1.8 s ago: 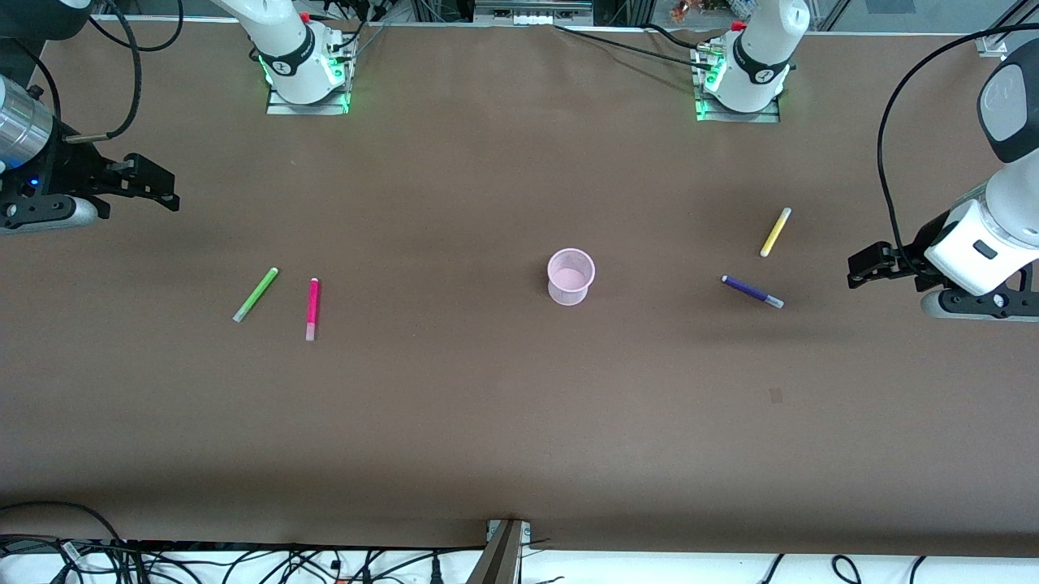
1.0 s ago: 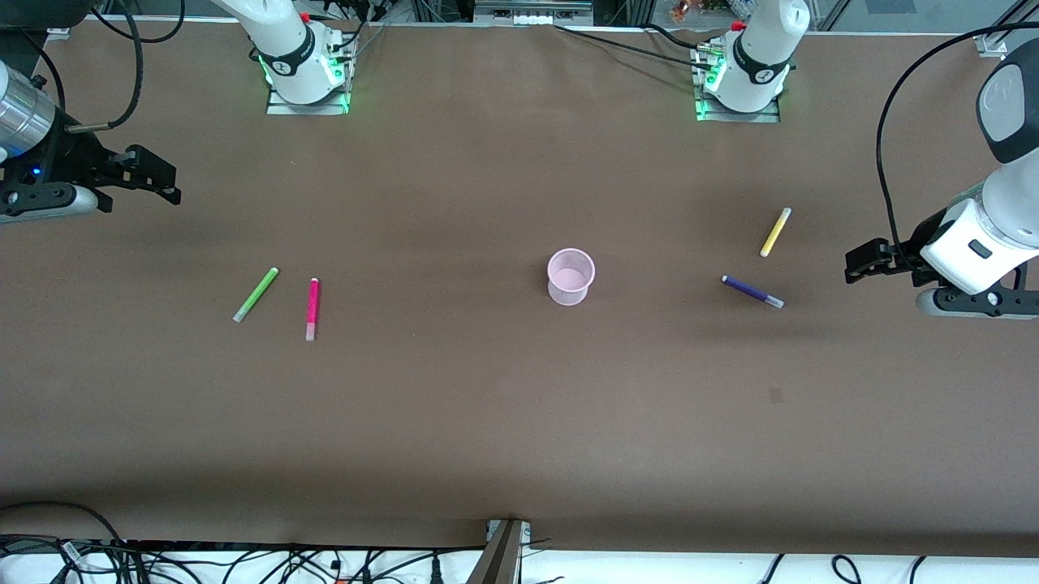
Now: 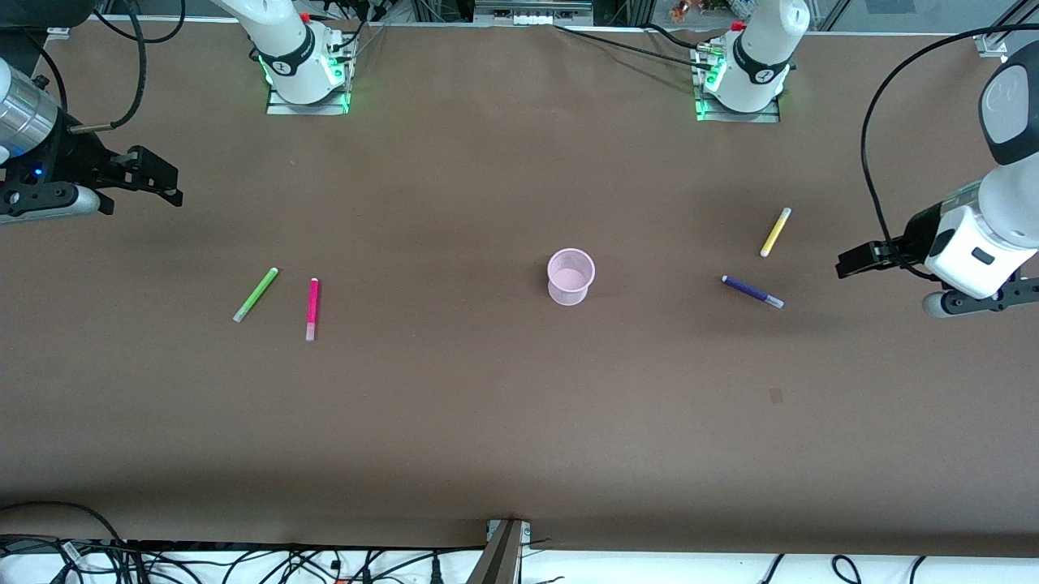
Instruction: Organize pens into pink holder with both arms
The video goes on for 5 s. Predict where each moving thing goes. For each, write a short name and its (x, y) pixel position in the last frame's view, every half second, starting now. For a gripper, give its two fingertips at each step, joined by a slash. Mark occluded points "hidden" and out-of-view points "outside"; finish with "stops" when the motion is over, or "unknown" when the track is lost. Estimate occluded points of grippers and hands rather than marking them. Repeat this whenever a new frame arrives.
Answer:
robot's left gripper: (838, 271)/(894, 262) (805, 288)/(849, 263) (761, 312)/(790, 279) (735, 314)/(758, 279) (728, 307)/(749, 273) (724, 299)/(743, 269) (725, 293)/(738, 272) (725, 291)/(737, 271) (726, 288)/(735, 274) stops
robot's right gripper: (115, 208)/(178, 201) (114, 209)/(177, 202) (114, 213)/(177, 206) (114, 217)/(177, 211) (118, 221)/(181, 214) (122, 224)/(183, 218) (122, 224)/(183, 218) (121, 225)/(182, 219) (124, 232)/(185, 226) (125, 232)/(187, 226) (135, 239)/(197, 233)

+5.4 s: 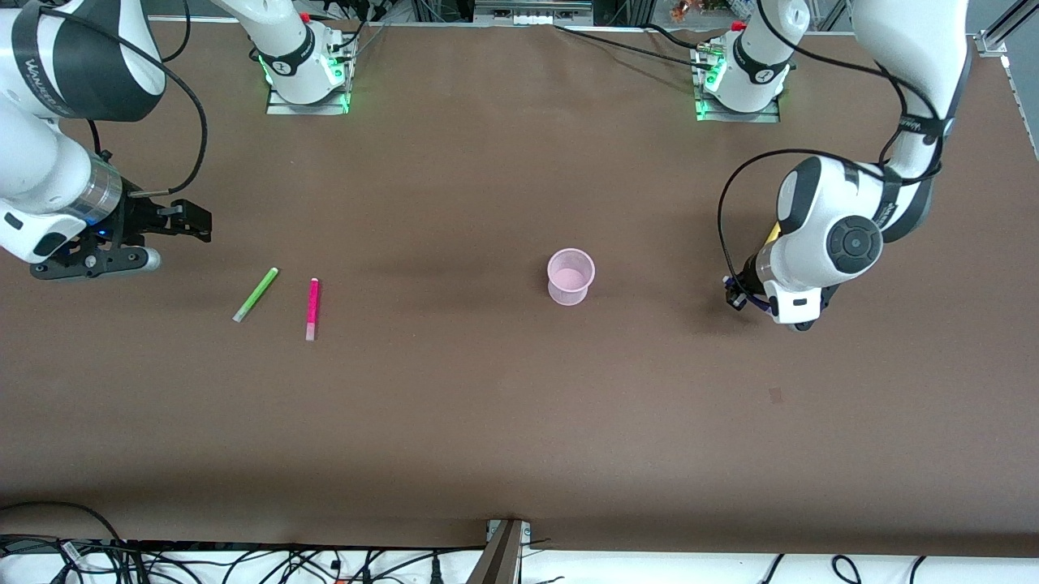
purple pen: (753, 297) (665, 275) (606, 261) (571, 253) (557, 247) (558, 254) (565, 271) stops
pink pen: (312, 308) (312, 308) (312, 308) (312, 308) (312, 308) (312, 308) (313, 308) (318, 308) (323, 307) (346, 298) (403, 276)
robot's left gripper: (726, 288)/(731, 281) (631, 261)/(637, 254) (577, 248)/(582, 241) (544, 236)/(550, 229) (529, 230)/(535, 223) (530, 233)/(536, 227) (527, 244)/(546, 223) (542, 263)/(576, 230) (607, 277)/(650, 248) (697, 286)/(750, 266) (794, 298)/(852, 289)
robot's right gripper: (146, 243)/(206, 237) (164, 237)/(221, 233) (213, 261)/(264, 258) (265, 284)/(310, 280) (286, 294)/(324, 291) (293, 285)/(324, 283) (298, 287)/(324, 285) (308, 288)/(321, 287) (310, 288)/(318, 288) (342, 274)/(349, 275) (401, 251)/(407, 254)

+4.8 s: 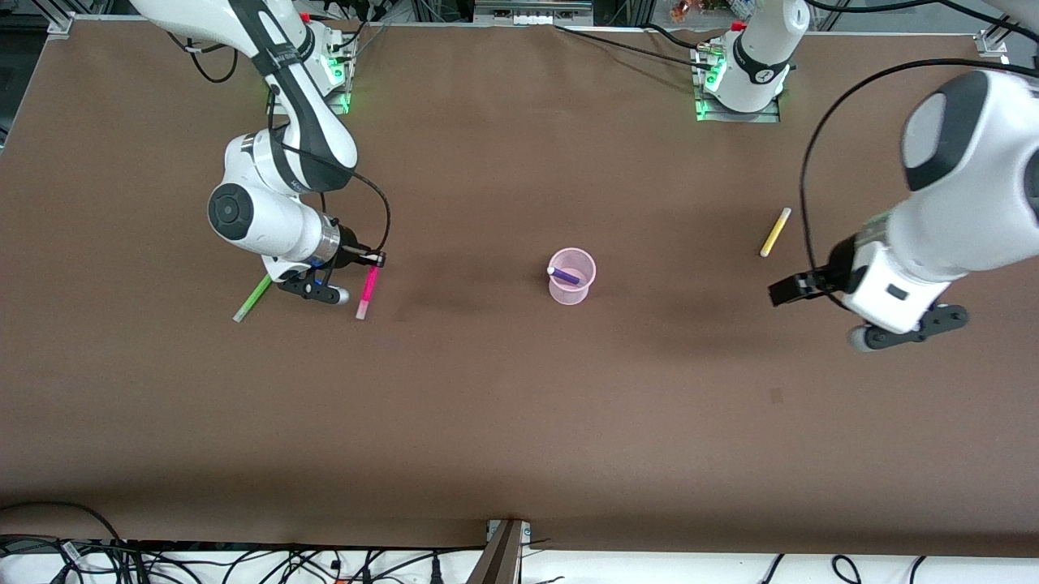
pink pen: (369, 287) (439, 264) (487, 258) (527, 258) (567, 258) (581, 262) (577, 266) (572, 270) (564, 276) stops
robot's left gripper: (773, 298)/(828, 284) (819, 297)/(879, 290) (840, 293)/(901, 286) (839, 291)/(903, 287) (857, 290)/(922, 288) (856, 290)/(921, 288) (853, 292)/(917, 291) (847, 294)/(911, 294) stops
robot's right gripper: (372, 261)/(380, 263) (445, 240)/(451, 244) (527, 233)/(530, 240) (578, 236)/(579, 245) (597, 240)/(598, 248) (605, 244)/(605, 253) (601, 250)/(602, 258) (599, 249)/(601, 261) (594, 238)/(601, 278) (551, 241)/(576, 272) (420, 248)/(462, 265)

